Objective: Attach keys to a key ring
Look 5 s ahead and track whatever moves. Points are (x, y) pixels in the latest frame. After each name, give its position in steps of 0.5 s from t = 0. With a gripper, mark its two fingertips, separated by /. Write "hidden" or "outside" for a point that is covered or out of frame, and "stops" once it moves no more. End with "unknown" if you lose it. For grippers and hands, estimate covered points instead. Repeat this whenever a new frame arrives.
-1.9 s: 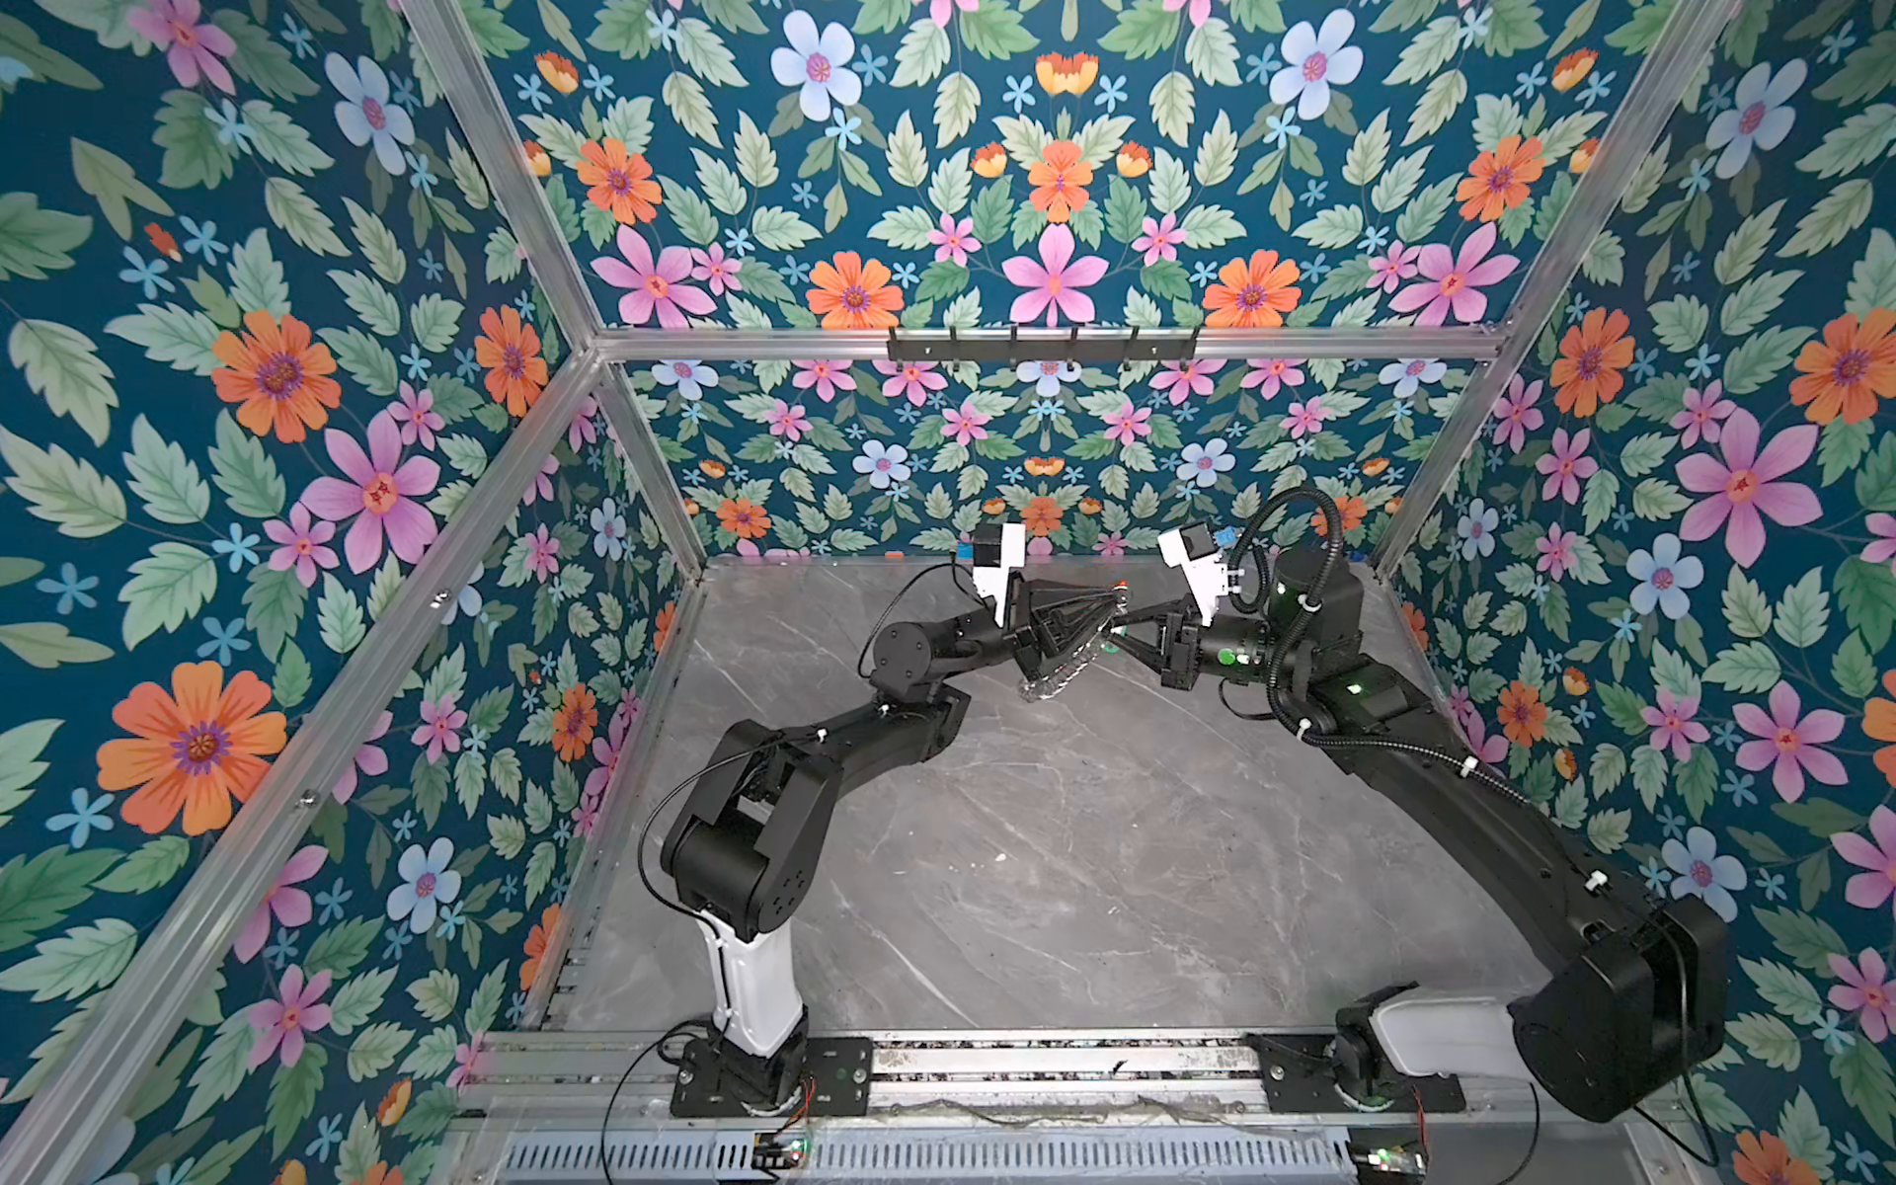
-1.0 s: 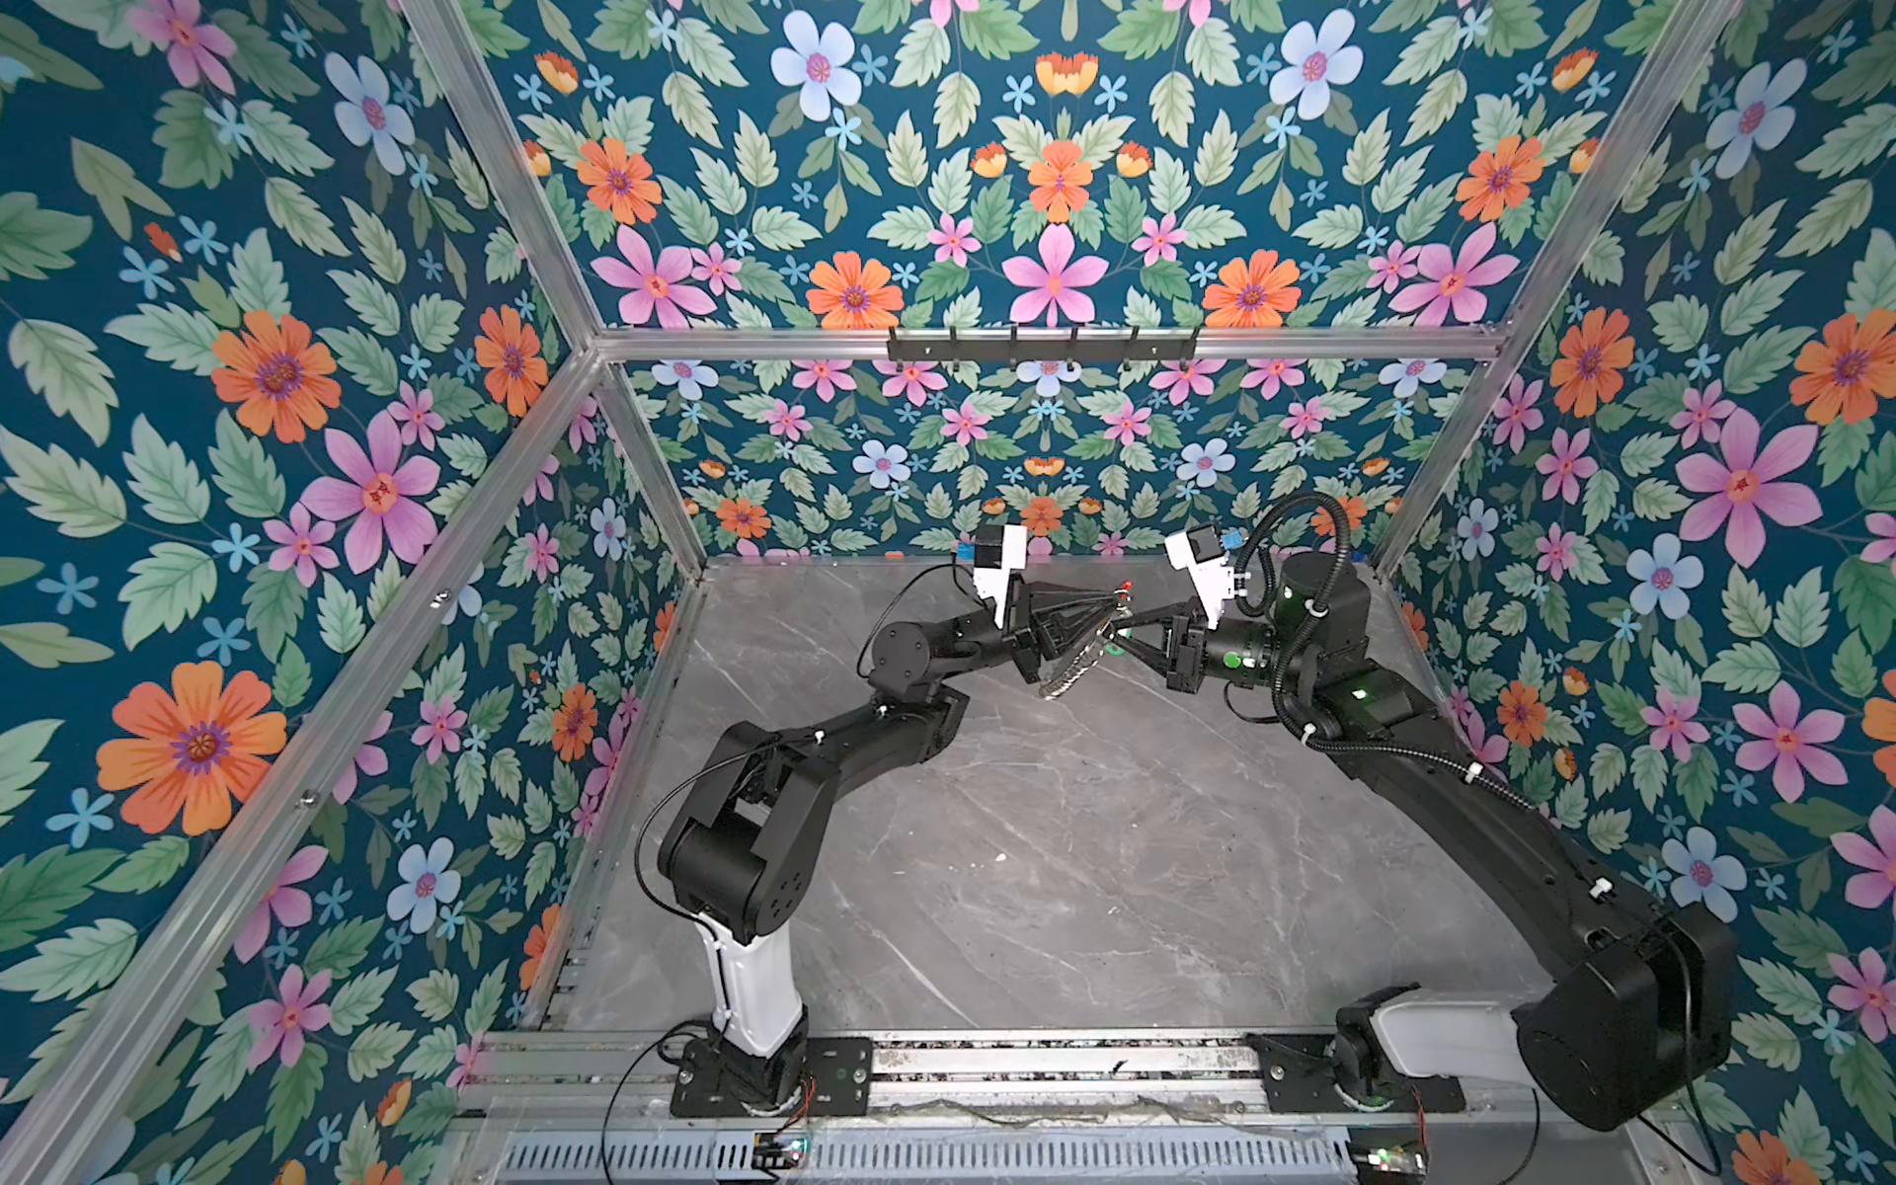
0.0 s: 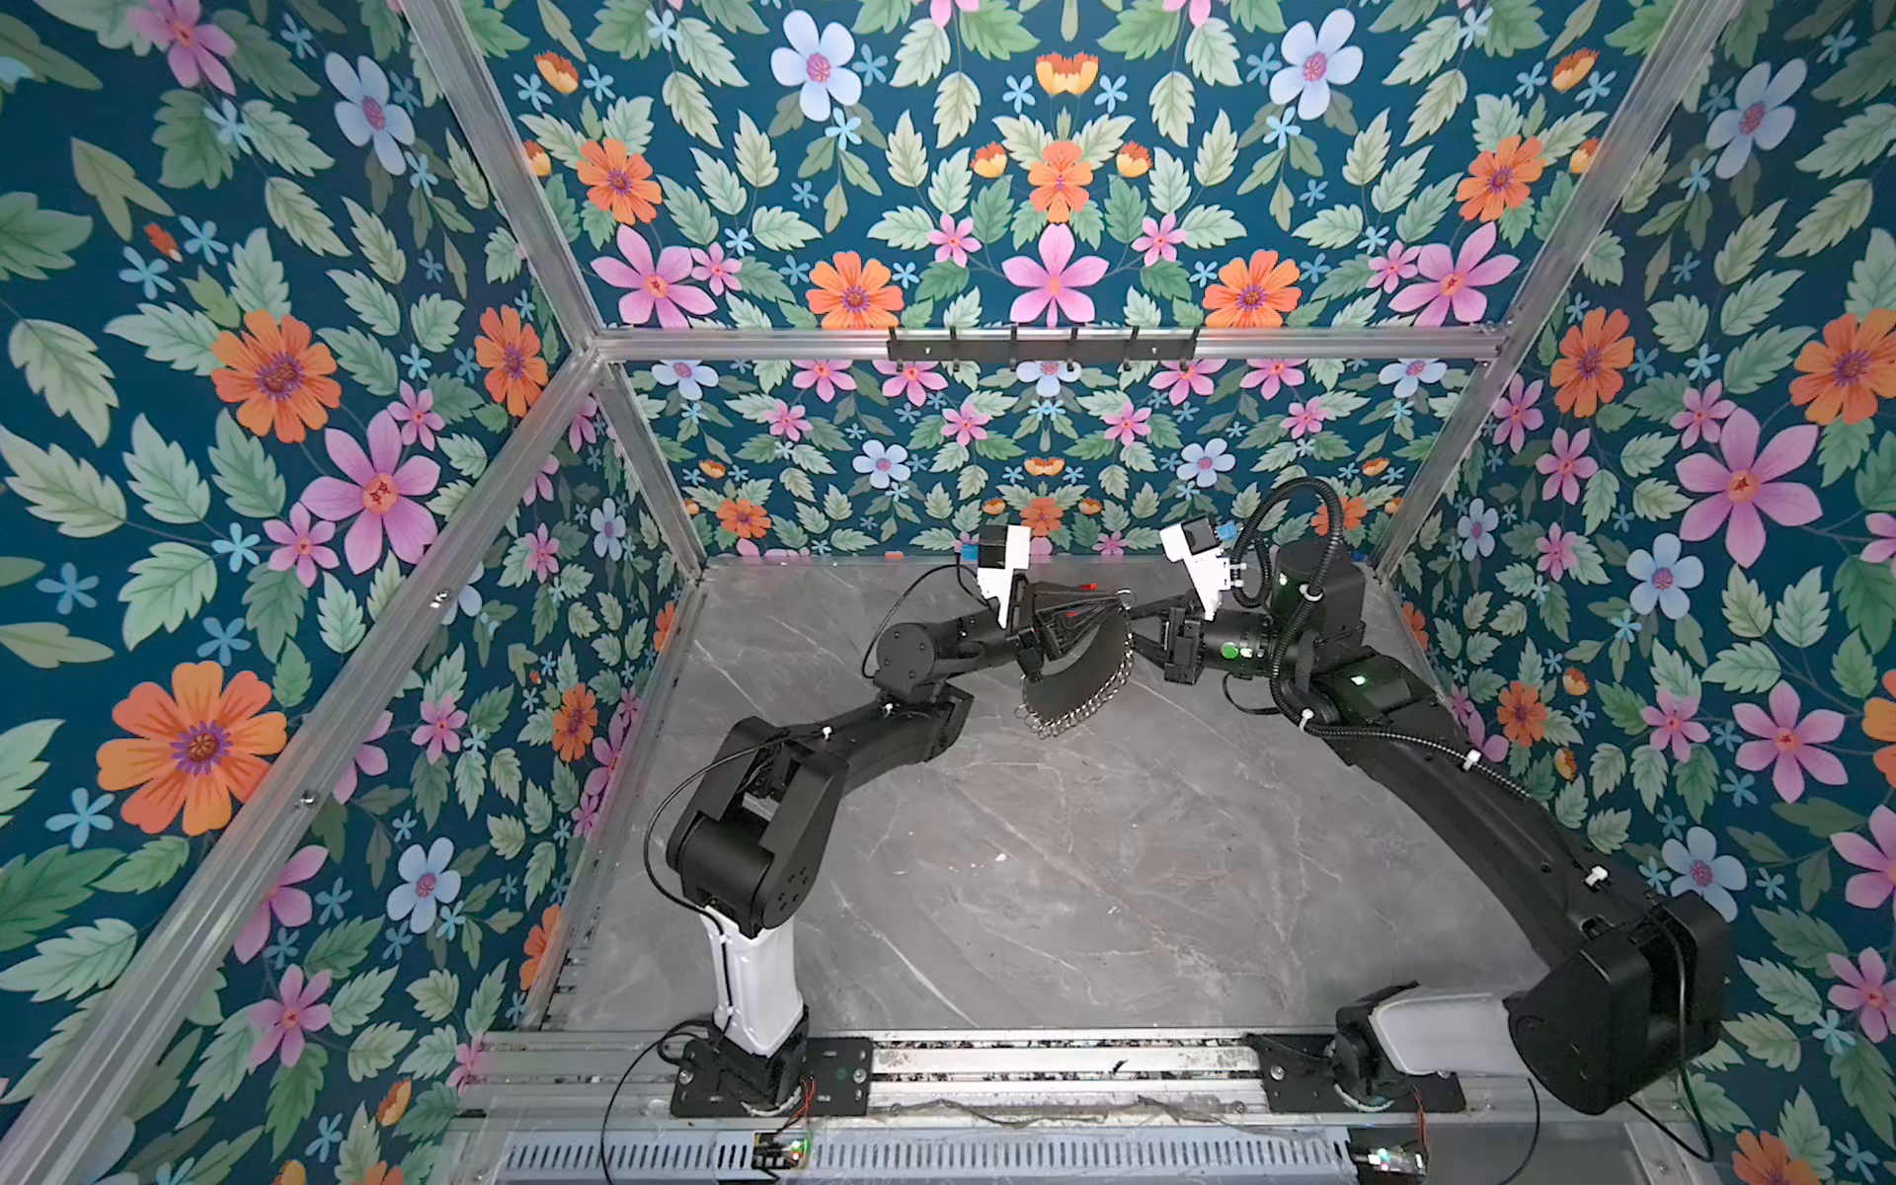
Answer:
large metal key ring with red grip: (1078, 664) (1068, 659) (1121, 662) (1128, 668) (1102, 660) (1101, 660) (1109, 658) (1119, 654) (1116, 658) (1115, 658) (1118, 679)
small green-headed key: (1132, 625) (1129, 628) (1150, 633) (1144, 627) (1131, 635) (1129, 642) (1130, 639) (1131, 635) (1132, 635) (1125, 642) (1121, 665)
robot's right gripper: (1103, 623)/(1104, 622) (1094, 628)/(1095, 628) (1138, 640)/(1148, 634) (1145, 618)/(1153, 611) (1136, 612)/(1141, 607) (1135, 612)/(1143, 604) (1139, 617)/(1147, 607) (1134, 610)/(1139, 605) (1136, 606)/(1136, 605) (1138, 612)/(1139, 612) (1117, 639)/(1118, 638)

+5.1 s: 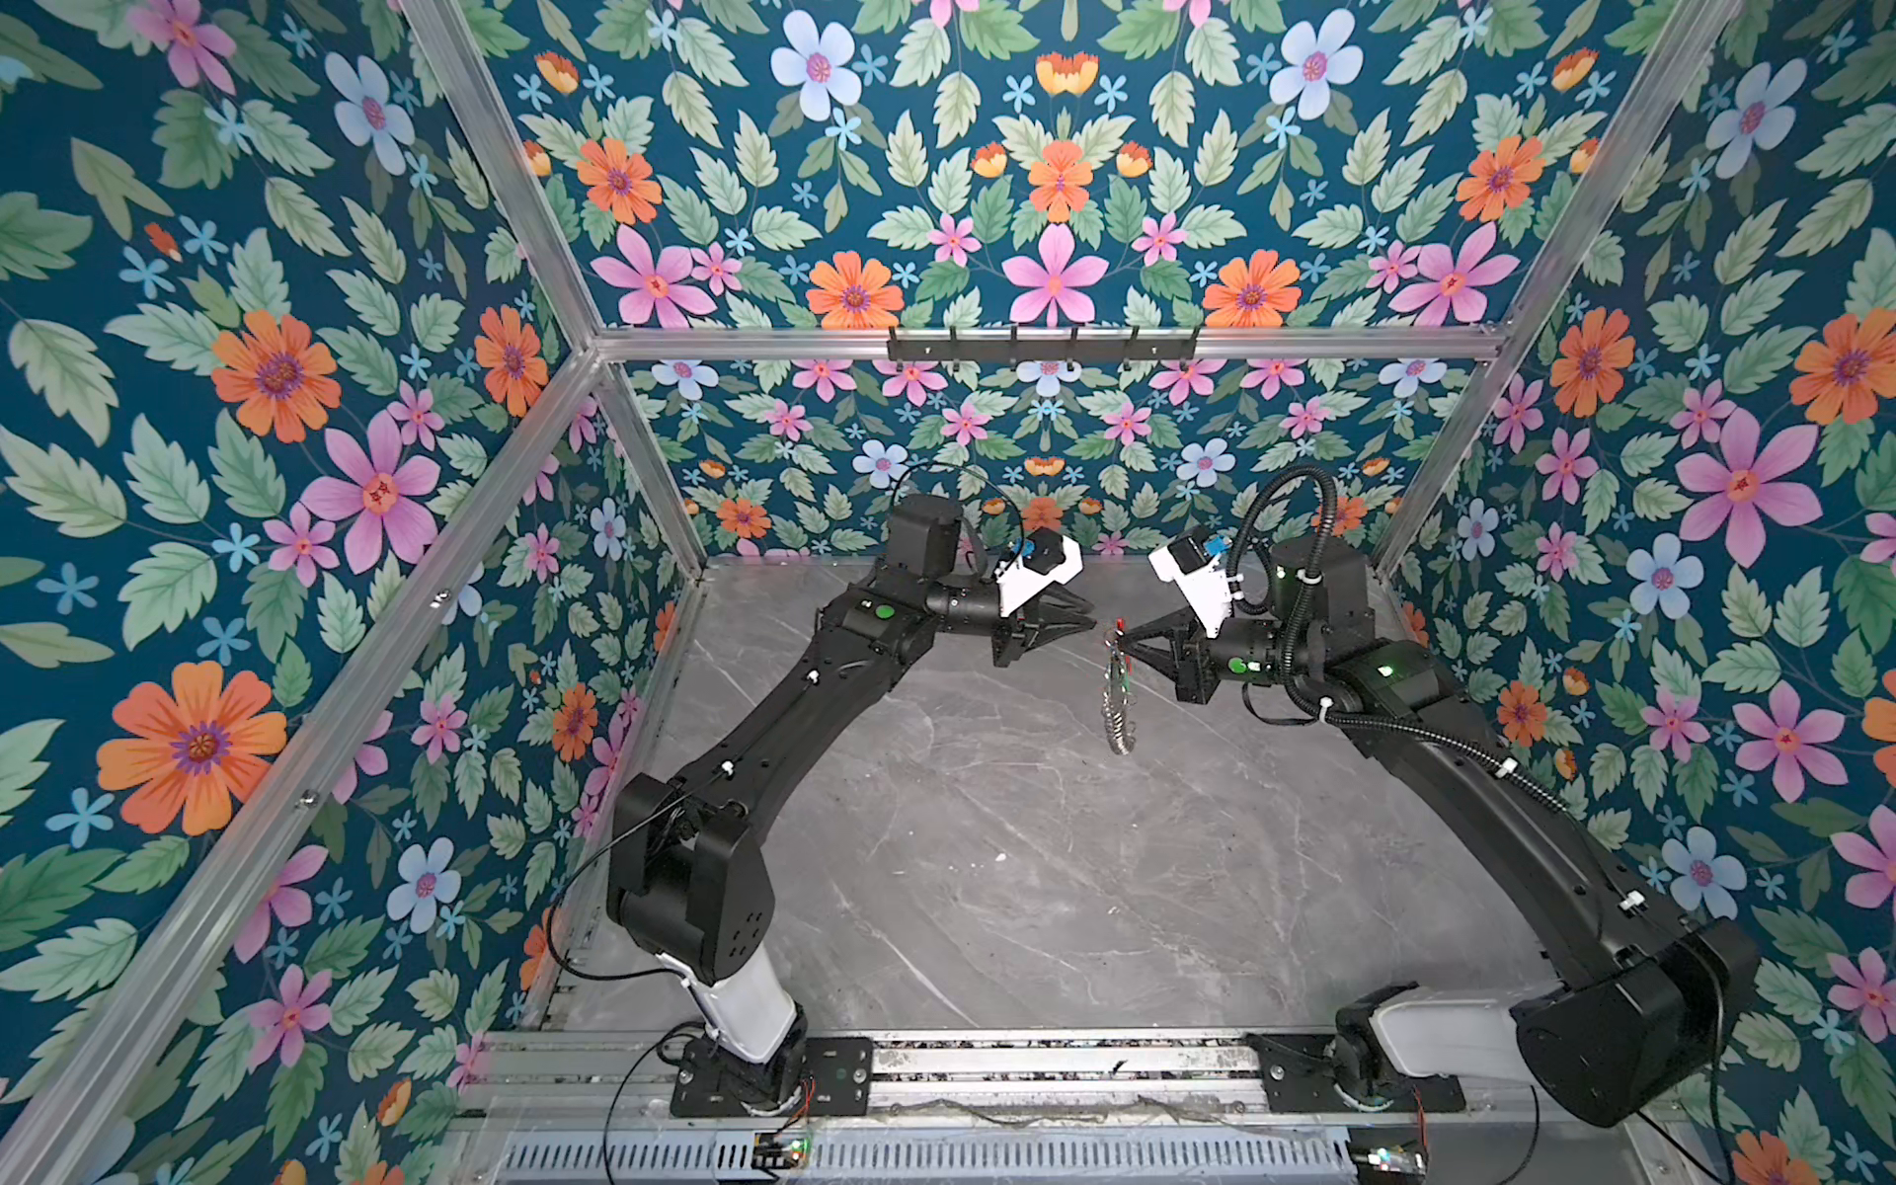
large metal key ring with red grip: (1117, 687) (1094, 687) (1090, 693) (1102, 687) (1102, 687) (1102, 661) (1094, 655) (1088, 648) (1105, 631) (1124, 611) (1135, 657)
small green-headed key: (1120, 672) (1102, 680) (1102, 684) (1102, 681) (1117, 661) (1121, 632) (1125, 616) (1129, 601) (1133, 592) (1141, 579) (1152, 606)
robot's left gripper: (1096, 611)/(1097, 625) (1098, 623)/(1099, 637) (1103, 629)/(1103, 642) (1107, 643)/(1107, 645) (1103, 622)/(1104, 623) (1111, 577)/(1112, 577) (1111, 568)/(1111, 568) (1115, 569)/(1115, 569) (1124, 568)/(1124, 568) stops
robot's right gripper: (1118, 642)/(1118, 641) (1111, 648)/(1112, 647) (1107, 651)/(1107, 650) (1108, 651)/(1109, 650) (1133, 645)/(1150, 632) (1143, 598)/(1158, 591) (1148, 587)/(1163, 578) (1112, 601)/(1126, 590) (1115, 606)/(1130, 594) (1129, 597)/(1148, 583) (1143, 600)/(1144, 600)

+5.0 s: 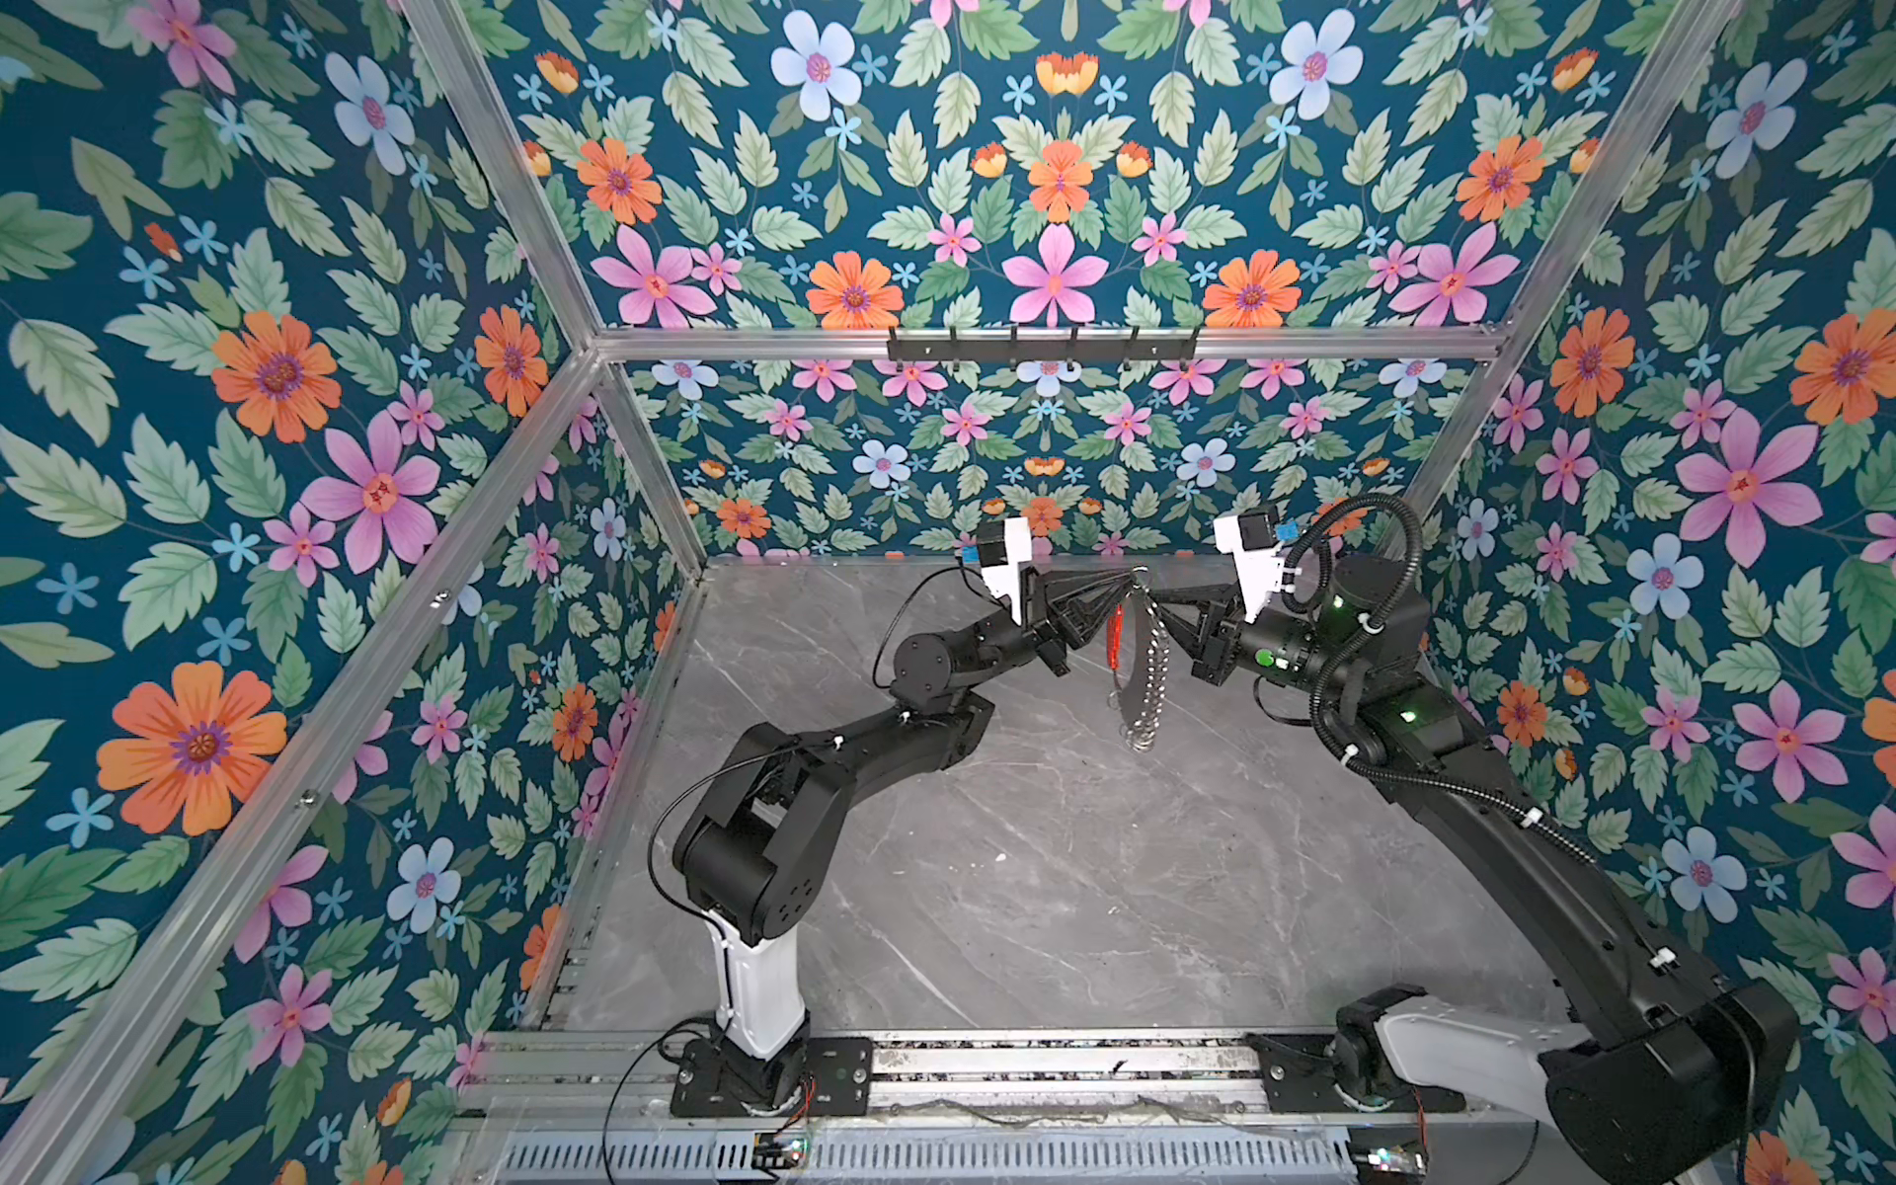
large metal key ring with red grip: (1138, 661) (1102, 610) (1124, 634) (1133, 654) (1130, 641) (1138, 665) (1119, 673) (1092, 681) (1052, 681) (1070, 696) (1078, 711)
small green-headed key: (1152, 604) (1143, 622) (1148, 609) (1157, 620) (1163, 622) (1157, 626) (1138, 633) (1107, 654) (1102, 687) (1132, 714) (1138, 732)
robot's left gripper: (1131, 574)/(1131, 574) (1127, 572)/(1127, 572) (1137, 576)/(1137, 576) (1136, 579)/(1136, 579) (1136, 588)/(1136, 589) (1138, 595)/(1138, 596) (1098, 608)/(1113, 627) (985, 644)/(1012, 655) (962, 638)/(991, 646) (977, 630)/(1004, 637) (959, 629)/(995, 637)
robot's right gripper: (1142, 599)/(1143, 598) (1145, 625)/(1161, 613) (1130, 610)/(1149, 594) (1146, 605)/(1147, 605) (1163, 605)/(1163, 604) (1146, 613)/(1148, 612) (1138, 628)/(1140, 628) (1068, 626)/(1069, 625) (1095, 694)/(1096, 694) (1131, 710)/(1133, 710) (1135, 706)/(1149, 706)

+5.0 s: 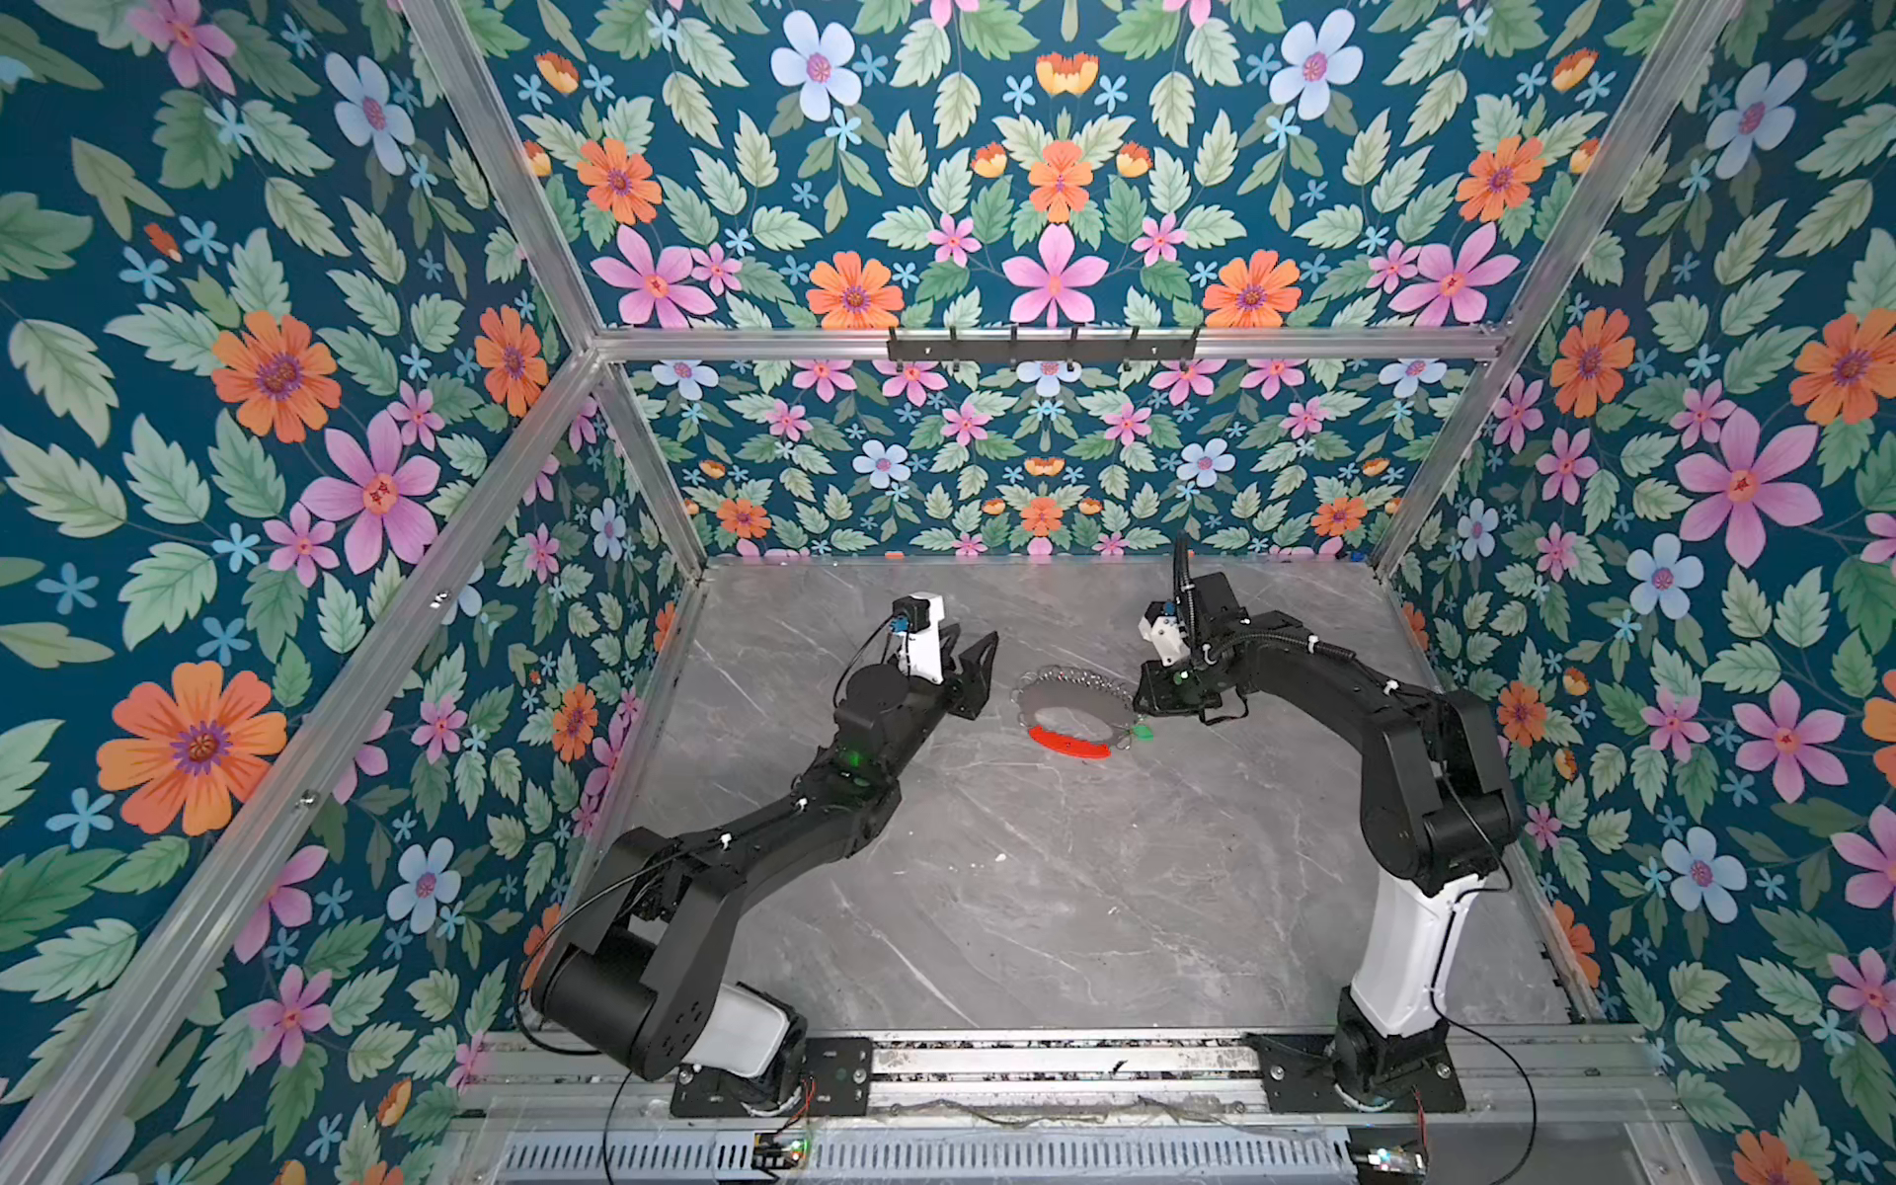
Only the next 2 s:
robot's left gripper: (959, 629)/(995, 637) (851, 665)/(927, 669) (783, 717)/(856, 715) (744, 732)/(818, 720) (735, 726)/(808, 711)
robot's right gripper: (1135, 706)/(1149, 706) (1246, 694)/(1319, 709) (1307, 757)/(1374, 780) (1298, 729)/(1370, 750) (1275, 722)/(1348, 735)

